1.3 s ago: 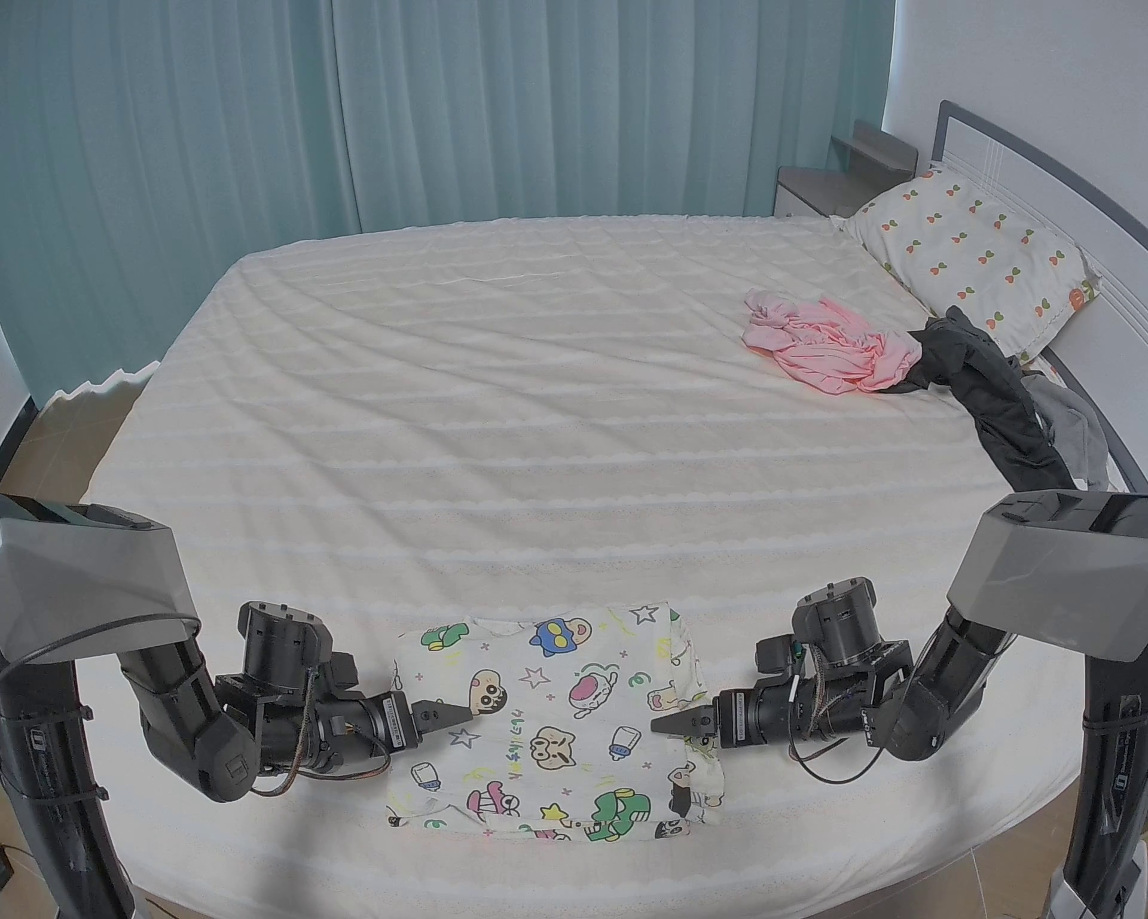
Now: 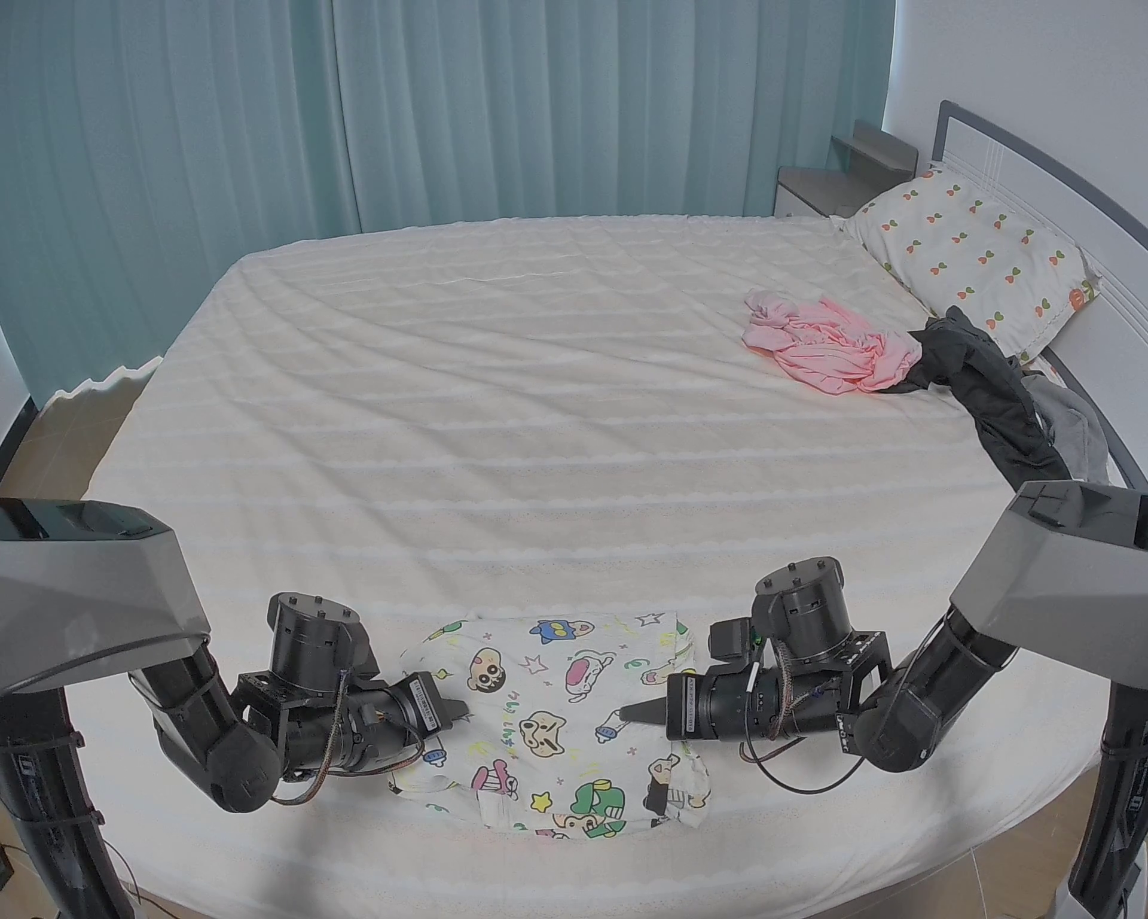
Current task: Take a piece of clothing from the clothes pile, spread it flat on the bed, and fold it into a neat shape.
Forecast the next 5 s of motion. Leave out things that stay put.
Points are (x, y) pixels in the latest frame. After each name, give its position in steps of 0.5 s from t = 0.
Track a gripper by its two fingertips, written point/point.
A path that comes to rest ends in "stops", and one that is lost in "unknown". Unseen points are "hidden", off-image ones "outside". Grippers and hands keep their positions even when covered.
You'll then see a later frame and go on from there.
white cartoon-print garment: (553, 723) (562, 724) (591, 724) (612, 722) (603, 744) (594, 757) stops
robot's left gripper: (454, 712)/(463, 708) (473, 706)/(482, 701) (508, 694)/(518, 689) (527, 691)/(537, 686) (515, 716)/(525, 712) (488, 753)/(498, 750) (436, 802)/(516, 776) (408, 845)/(492, 827) (377, 796)/(462, 773) (205, 718)/(279, 686) (17, 734)/(56, 703)
robot's right gripper: (623, 713)/(627, 713) (629, 702)/(633, 702) (667, 686)/(671, 686) (689, 678)/(692, 678) (683, 719)/(687, 719) (675, 752)/(679, 752) (659, 768)/(724, 764) (690, 816)/(762, 799) (730, 761)/(806, 740) (914, 676)/(985, 657) (1073, 696)/(1127, 674)

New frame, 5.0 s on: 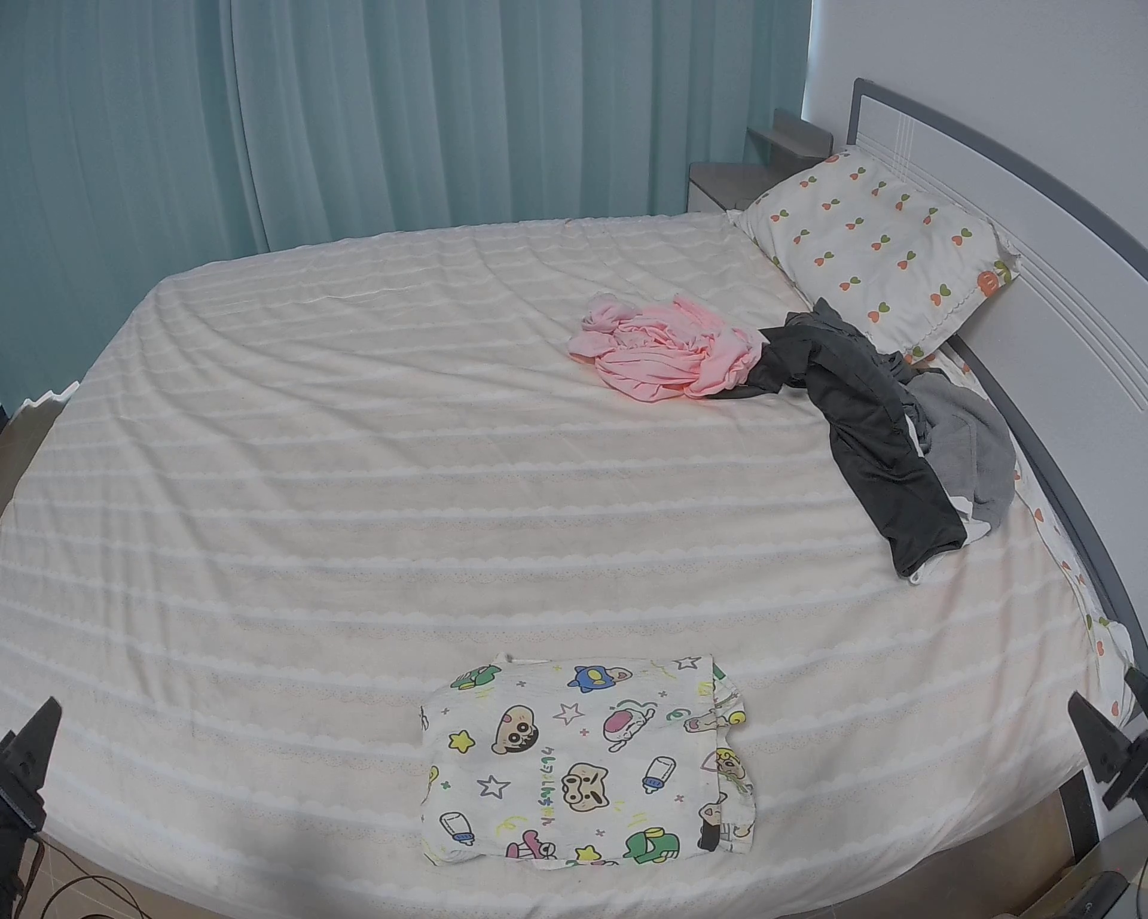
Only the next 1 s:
robot's left gripper: (17, 734)/(56, 703) (16, 749)/(69, 752) (69, 773)/(153, 824)
robot's right gripper: (1073, 696)/(1127, 674) (1080, 769)/(1140, 729) (1074, 779)/(1139, 730)

